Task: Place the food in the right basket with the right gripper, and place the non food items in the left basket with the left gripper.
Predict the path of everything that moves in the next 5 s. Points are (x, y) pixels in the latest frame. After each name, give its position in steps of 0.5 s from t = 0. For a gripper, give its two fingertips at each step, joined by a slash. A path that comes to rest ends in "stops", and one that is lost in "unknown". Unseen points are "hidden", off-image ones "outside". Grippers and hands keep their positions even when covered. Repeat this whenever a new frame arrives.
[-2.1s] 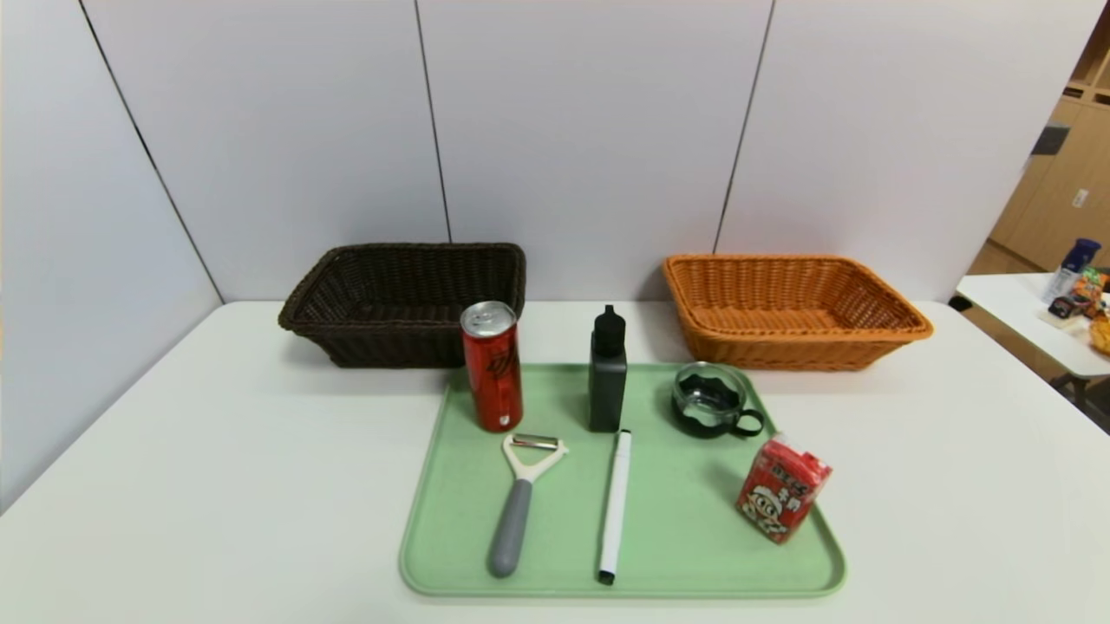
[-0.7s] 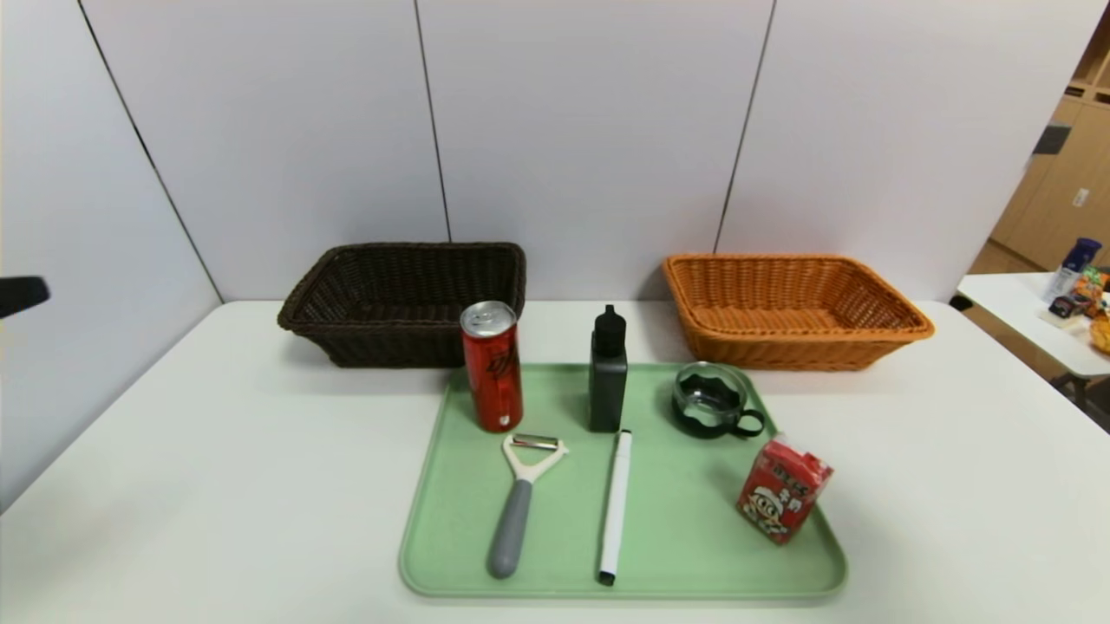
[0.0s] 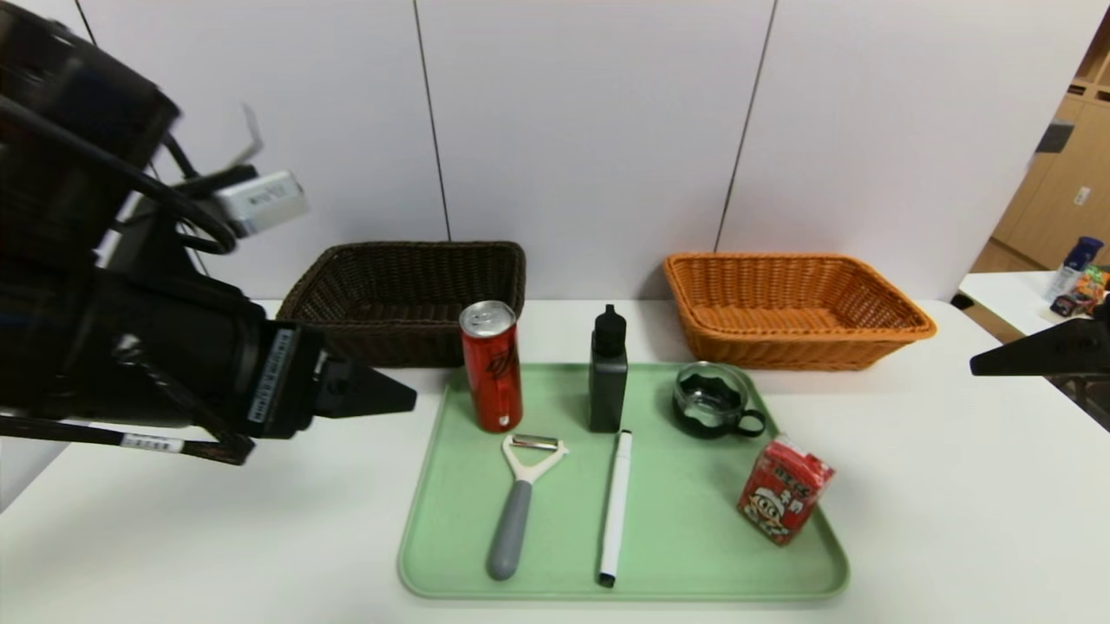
grey-handled white peeler: (519, 501) (519, 501) (519, 501) (519, 501) (519, 501) (522, 505) (526, 508) (532, 493) (541, 465) (518, 481) (473, 402)
robot's left gripper: (300, 384)/(401, 397) (410, 453)/(517, 480) (453, 498)/(564, 526) (450, 512)/(553, 543) (468, 518)/(566, 547) (478, 520)/(560, 543) (517, 536)/(532, 540) (517, 532)/(533, 536) (527, 489)/(543, 493) (500, 514)/(520, 517) (399, 285)/(415, 277)
robot's right gripper: (1001, 370)/outside (971, 376)/(1084, 377) (954, 390)/(1065, 390) (961, 398)/(1070, 392) (979, 402)/(1092, 395) (987, 412)/(1101, 403) (994, 417)/(1107, 407) (998, 424)/(1108, 414) (995, 420)/(1106, 409) (978, 400)/(1082, 392) (973, 348)/(1066, 359)

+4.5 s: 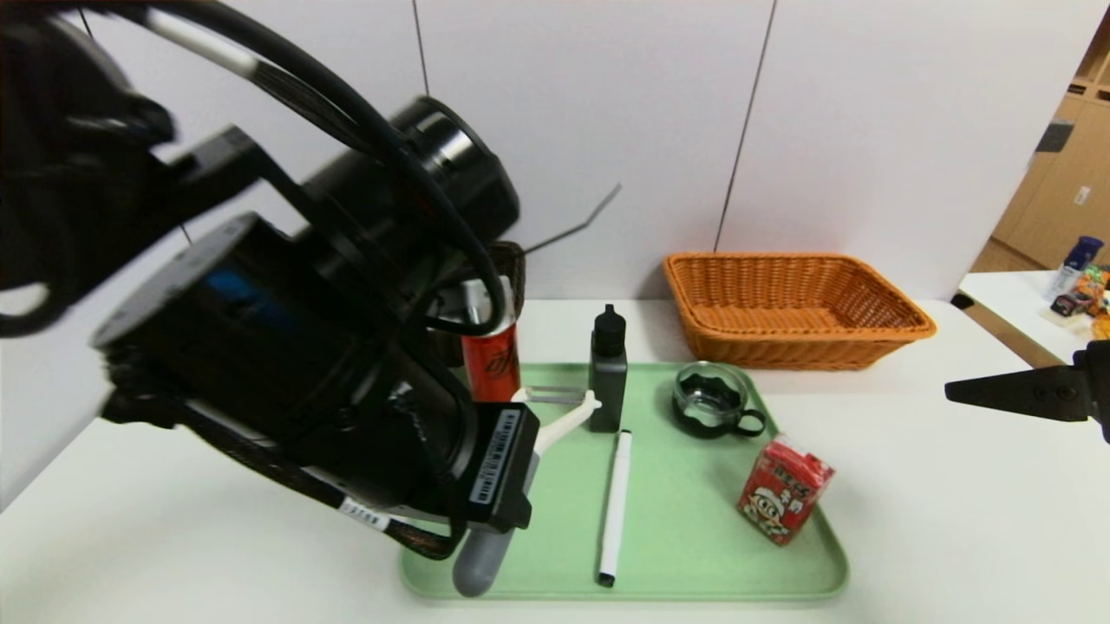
grey-handled white peeler: (517, 482) (469, 396) (422, 310) (378, 234) (379, 270) (381, 293) (387, 312) stops
robot's left gripper: (497, 514)/(516, 518) (387, 268)/(403, 259) (345, 216)/(358, 209) (378, 263)/(388, 258) (373, 292)/(383, 288) (369, 293)/(382, 287) (345, 285)/(391, 266) (312, 240)/(386, 209) (309, 267)/(408, 231) (279, 372)/(391, 352) (245, 426)/(361, 413)
robot's right gripper: (975, 397)/(1078, 390) (972, 347)/(1064, 358) (952, 303)/(1033, 320) (970, 315)/(1046, 330) (972, 342)/(1049, 355) (977, 347)/(1054, 359) (980, 322)/(1054, 333) (1007, 288)/outside (911, 313)/(1010, 318) (916, 426)/(1010, 419) (829, 471)/(921, 455)

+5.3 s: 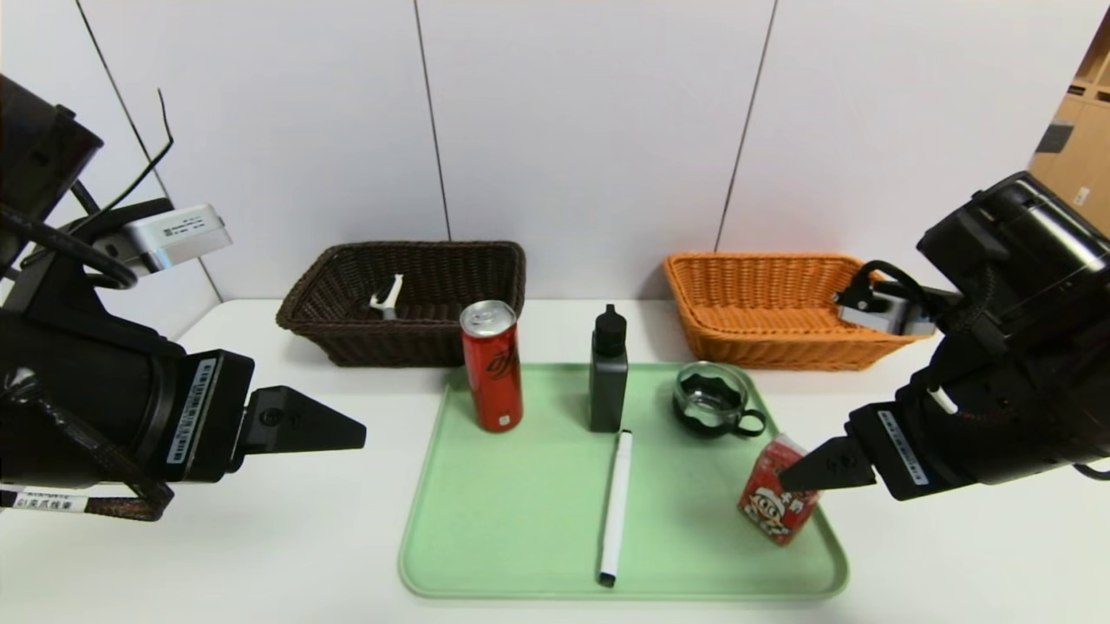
red milk carton: (782, 491) (782, 491) (782, 491) (781, 494) (791, 473) (804, 255) (820, 203) (820, 232) (819, 261) (818, 286) (803, 293)
robot's left gripper: (228, 452)/(345, 442) (216, 468)/(333, 460) (229, 468)/(344, 460) (229, 468)/(343, 460) (225, 476)/(340, 469) (211, 488)/(326, 484) (221, 480)/(335, 475) (244, 471)/(357, 464) (252, 473)/(364, 468) stops
robot's right gripper: (794, 488)/(884, 469) (752, 497)/(840, 472) (731, 490)/(803, 469) (760, 487)/(775, 482) (769, 457)/(785, 453) (793, 202)/(809, 205) (818, 194)/(832, 197) (810, 236)/(822, 238) (818, 260)/(831, 262) (816, 277)/(831, 279) (803, 269)/(851, 275)

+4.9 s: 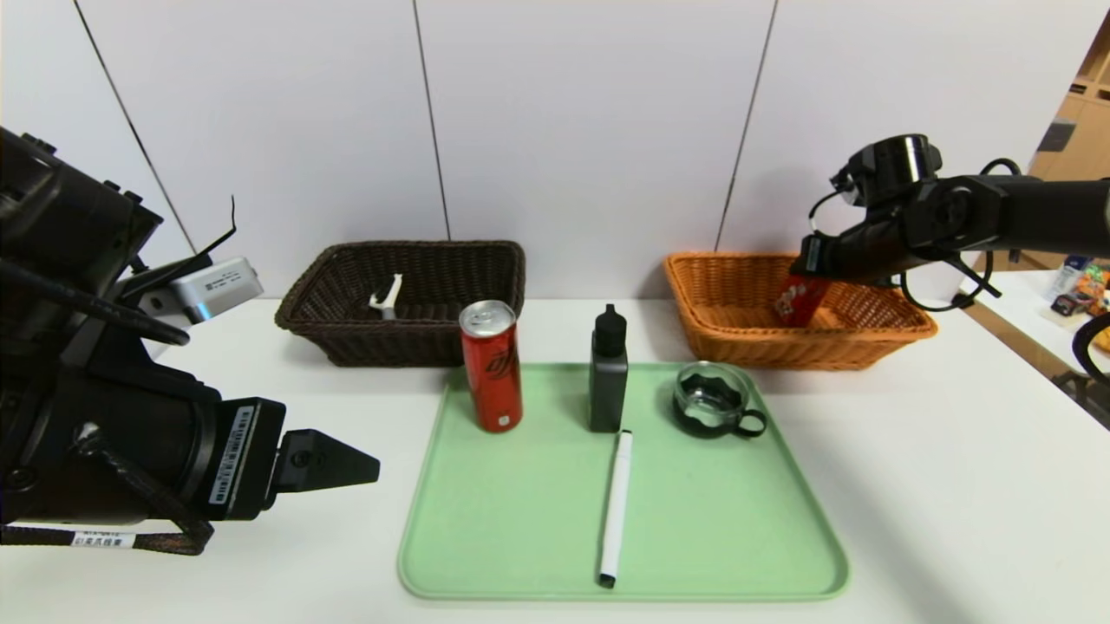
robot's left gripper: (250, 479)/(363, 473) (248, 478)/(361, 471) (250, 468)/(363, 460) (239, 475)/(353, 468) (228, 484)/(342, 478) (211, 503)/(326, 499) (179, 537)/(296, 531) (156, 559)/(274, 557) (161, 560)/(279, 558) (155, 573)/(273, 573) (147, 583)/(265, 584)
robot's right gripper: (803, 270)/(848, 276) (824, 236)/(893, 244) (870, 255)/(967, 269) (821, 319)/(936, 354) (772, 353)/(895, 390) (664, 369)/(788, 397) (524, 436)/(648, 424) (420, 494)/(548, 463) (426, 519)/(540, 485) (407, 506)/(514, 468) (409, 474)/(512, 437)

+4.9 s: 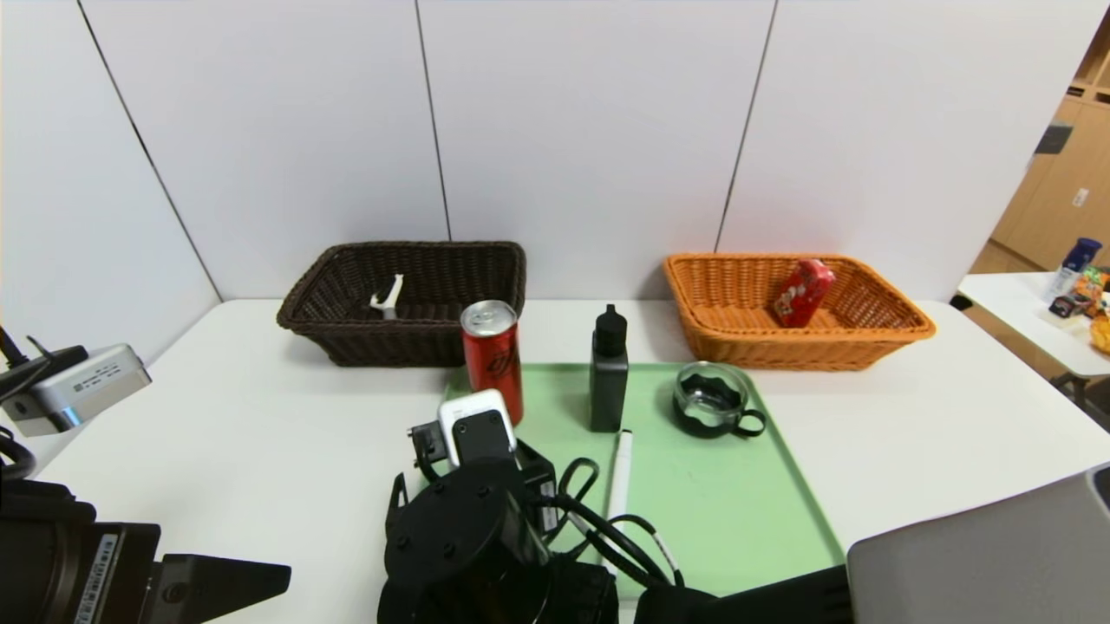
robot's left gripper: (149, 582)/(266, 584) (142, 586)/(259, 589) (144, 584)/(260, 587) (144, 589)/(260, 593) (142, 596)/(257, 601) (141, 600)/(257, 605) (136, 608)/(251, 615) (136, 608)/(251, 618) (135, 607)/(250, 617) (128, 610)/(242, 621) (123, 610)/(237, 621)
robot's right gripper: (408, 481)/(512, 444) (408, 462)/(507, 424) (443, 423)/(532, 391) (447, 406)/(534, 377) (456, 384)/(540, 361) (453, 371)/(535, 352) (456, 368)/(535, 351) (458, 368)/(536, 352) (465, 360)/(543, 345) (480, 358)/(525, 350) (472, 349)/(519, 340)

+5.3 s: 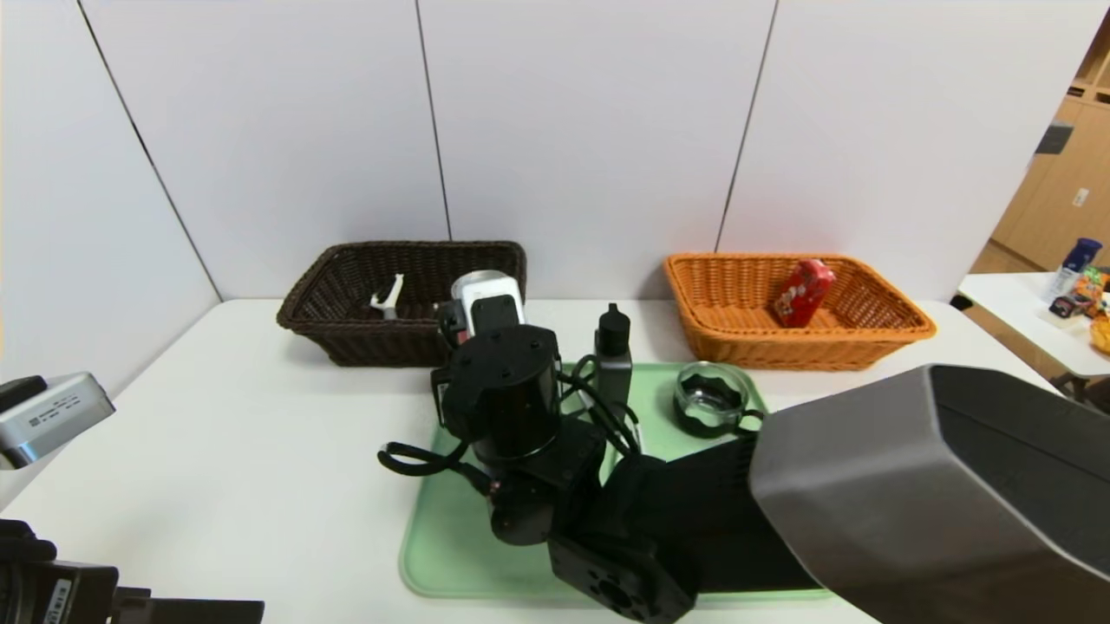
red cola can: (487, 343) (500, 243) (660, 148) (792, 154) (794, 204) (770, 240) (755, 259) (747, 275) stops
robot's left gripper: (124, 609)/(238, 620) (122, 612)/(236, 622) (117, 614)/outside (122, 609)/(236, 622) (124, 609)/(239, 621) (122, 613)/outside (121, 615)/outside (120, 618)/outside (124, 605)/(238, 616) (266, 438)/(381, 432) (454, 383)/(557, 388)
robot's right gripper: (462, 341)/(514, 330) (469, 242)/(532, 235) (624, 147)/(679, 143) (768, 157)/(818, 158) (756, 209)/(800, 212) (742, 242)/(782, 245) (732, 253)/(770, 256) (725, 263)/(772, 266) (735, 227)/(797, 231) (794, 160)/(879, 162) (884, 211)/(979, 208)

